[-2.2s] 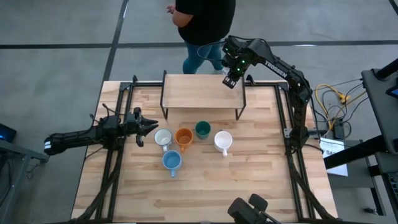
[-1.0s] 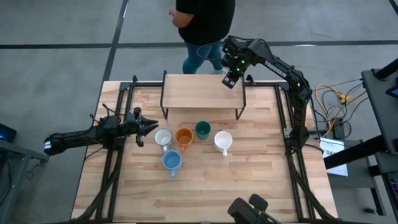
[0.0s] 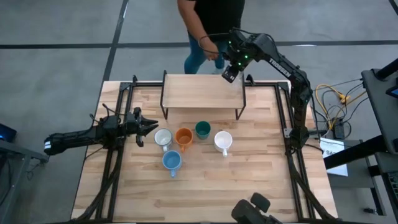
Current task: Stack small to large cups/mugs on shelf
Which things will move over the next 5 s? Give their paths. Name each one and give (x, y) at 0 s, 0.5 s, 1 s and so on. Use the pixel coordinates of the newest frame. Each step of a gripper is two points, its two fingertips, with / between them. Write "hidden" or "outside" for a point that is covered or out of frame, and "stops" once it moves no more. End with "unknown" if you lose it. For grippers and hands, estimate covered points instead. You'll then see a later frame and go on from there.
robot's right gripper: (228, 75)/(230, 72) (225, 71)/(228, 68) (220, 72)/(222, 69) (223, 88)/(224, 86) (237, 103)/(238, 102) (246, 110)/(246, 110) (248, 117)/(248, 117) (253, 119)/(253, 119) (256, 124)/(256, 124) (253, 127)/(253, 127) (253, 133)/(253, 133)

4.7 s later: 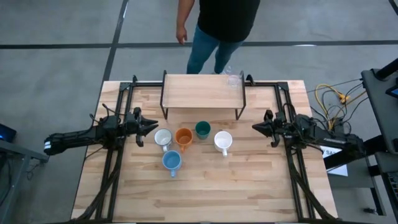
robot's left gripper: (158, 123)/(158, 125) (158, 123)/(158, 125) (158, 123)/(158, 125) (158, 123)/(158, 125) (158, 123)/(158, 125) (158, 123)/(158, 125) (158, 123)/(158, 125) (158, 122)/(158, 125) (158, 122)/(158, 125) (155, 119)/(155, 120) (153, 118)/(152, 119)
robot's right gripper: (252, 126)/(252, 126) (253, 138)/(253, 138) (248, 142)/(248, 142) (254, 132)/(254, 132) (268, 121)/(268, 121) (264, 124)/(264, 124) (256, 129)/(256, 129) (253, 132)/(253, 132) stops

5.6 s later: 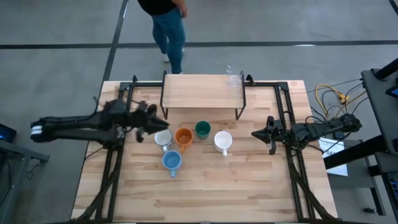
robot's left gripper: (168, 123)/(167, 125) (180, 126)/(179, 128) (176, 133)/(175, 136) (177, 135)/(177, 137) (178, 137)/(177, 140) (185, 140)/(184, 142) (196, 140)/(194, 143) (204, 140)/(202, 143) (213, 142)/(211, 144) (219, 142)/(217, 145) (219, 141)/(217, 144)

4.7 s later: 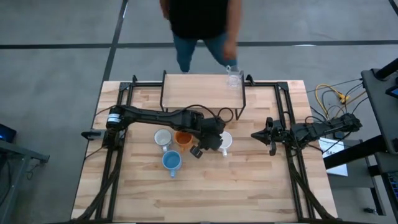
white mug: (223, 142) (223, 142) (223, 142) (223, 142) (223, 142) (223, 143) (221, 143) (219, 143) (216, 144) stops
robot's left gripper: (219, 142)/(217, 145) (219, 141)/(217, 144) (219, 141)/(217, 144) (219, 141)/(217, 143) (219, 139)/(217, 142) (216, 140)/(214, 143) (216, 140)/(214, 143) (216, 140)/(214, 143) (215, 140)/(214, 143) (209, 143)/(208, 145) (210, 145)/(209, 148)
robot's right gripper: (251, 135)/(251, 135) (247, 140)/(247, 140) (245, 138)/(245, 138) (244, 135)/(244, 135) (241, 137)/(241, 137) (237, 138)/(237, 138) (231, 138)/(231, 138) (227, 140)/(227, 140) (223, 141)/(223, 141) (232, 131)/(232, 131) (242, 129)/(242, 128)

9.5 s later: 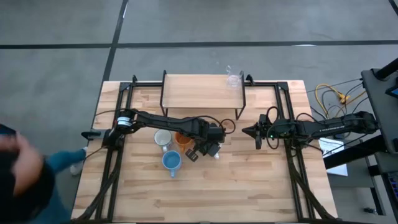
white mug: (215, 145) (215, 145) (214, 144) (213, 142) (213, 136) (213, 130) (210, 118) (202, 103) (193, 92) (186, 85) (182, 81)
robot's left gripper: (210, 148)/(209, 149) (209, 149)/(209, 149) (209, 148)/(209, 148) (209, 146)/(209, 146) (208, 139)/(208, 139) (208, 129)/(208, 129) (204, 121)/(204, 121) (194, 102)/(194, 102) (186, 94)/(186, 94) (180, 84)/(180, 84) (176, 78)/(176, 78)

